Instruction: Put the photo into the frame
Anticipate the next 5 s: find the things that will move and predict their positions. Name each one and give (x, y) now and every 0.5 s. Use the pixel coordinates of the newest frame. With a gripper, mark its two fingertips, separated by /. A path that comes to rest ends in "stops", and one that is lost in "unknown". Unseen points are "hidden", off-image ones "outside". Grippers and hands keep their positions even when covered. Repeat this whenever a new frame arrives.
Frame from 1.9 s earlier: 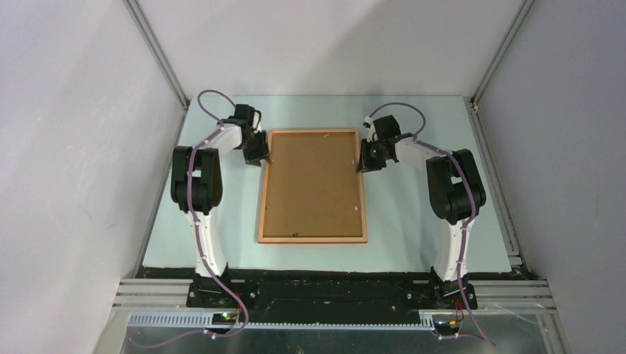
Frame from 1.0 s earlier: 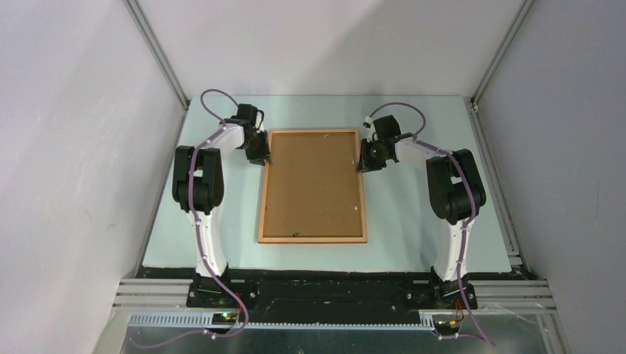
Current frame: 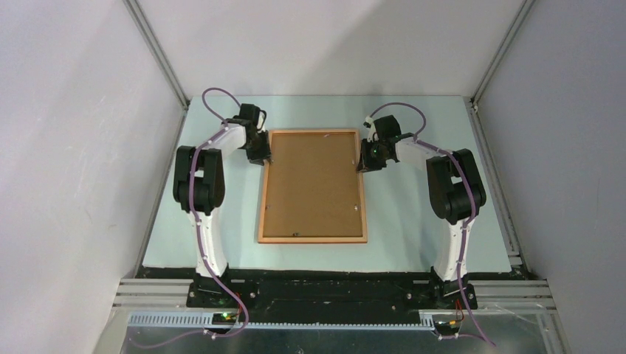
wooden picture frame with brown backing: (313, 185) (313, 185) (313, 185) (313, 185) (313, 185) (313, 185) (314, 185) (315, 184) (322, 183) stops
robot's left gripper: (264, 164)/(271, 162) (261, 163)/(273, 160) (261, 163)/(271, 161) (264, 162)/(272, 161) (266, 162)/(271, 161) (266, 162)/(270, 162) (262, 162)/(271, 161) (255, 164)/(277, 163) (262, 198)/(284, 202) (268, 203)/(286, 209) (270, 203)/(284, 209)
robot's right gripper: (358, 171)/(361, 171) (358, 171)/(361, 171) (359, 171)/(362, 171) (359, 170)/(362, 170) (359, 170)/(362, 170) (359, 170)/(362, 170) (359, 170)/(362, 170) (360, 170)/(362, 170) (368, 166)/(371, 166) stops

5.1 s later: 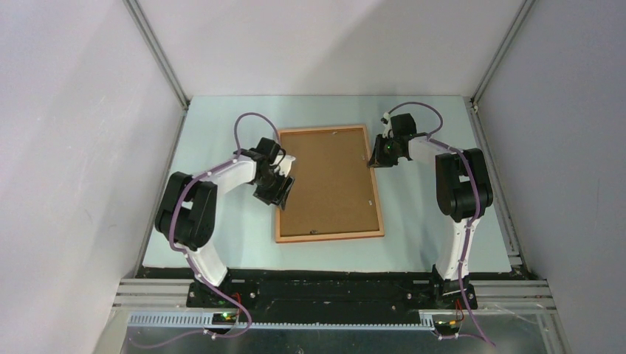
robot's left gripper: (271, 203)/(284, 209) (273, 202)/(284, 206) (275, 203)/(283, 206) (272, 201)/(284, 206) (265, 194)/(286, 204) (260, 177)/(283, 185) (259, 171)/(280, 174) (268, 172)/(283, 173) (278, 174)/(284, 174) stops

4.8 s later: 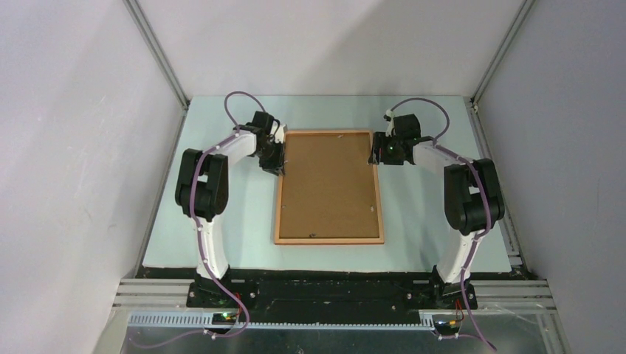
robot's right gripper: (369, 162)/(383, 162) (366, 161)/(380, 160) (368, 162)/(381, 162) (367, 164)/(379, 164) (371, 165)/(379, 164) (374, 164)/(379, 164) (367, 165)/(380, 164) (370, 168)/(385, 167) (372, 198)/(388, 195) (370, 209)/(386, 203) (373, 210)/(387, 204)

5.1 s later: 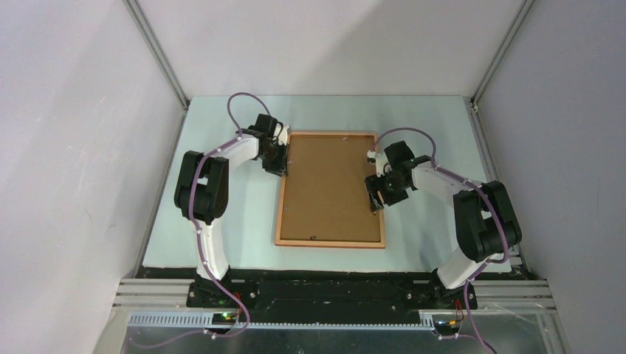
robot's right gripper: (372, 211)/(387, 205) (372, 214)/(387, 208) (372, 213)/(384, 207) (372, 212)/(383, 208) (375, 211)/(383, 208) (374, 211)/(384, 207) (380, 199)/(394, 195) (377, 185)/(389, 184) (376, 182)/(386, 182) (375, 179)/(381, 179) (379, 175)/(382, 176)

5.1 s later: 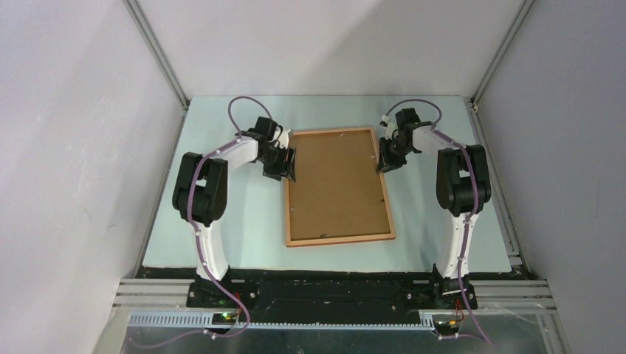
wooden picture frame with brown backing: (336, 186) (344, 181) (346, 190) (335, 204) (331, 207) stops
robot's left gripper: (281, 179)/(295, 180) (267, 172)/(285, 172) (258, 167)/(276, 167) (252, 167)/(271, 170) (254, 167)/(275, 169) (269, 165)/(287, 168) (278, 166)/(293, 168) (282, 168)/(292, 169) (283, 167)/(289, 168) (283, 166)/(287, 167) (278, 168)/(293, 170)
robot's right gripper: (379, 172)/(382, 172) (382, 158)/(384, 158) (374, 155)/(376, 154) (350, 163)/(351, 161) (345, 165)/(345, 163) stops

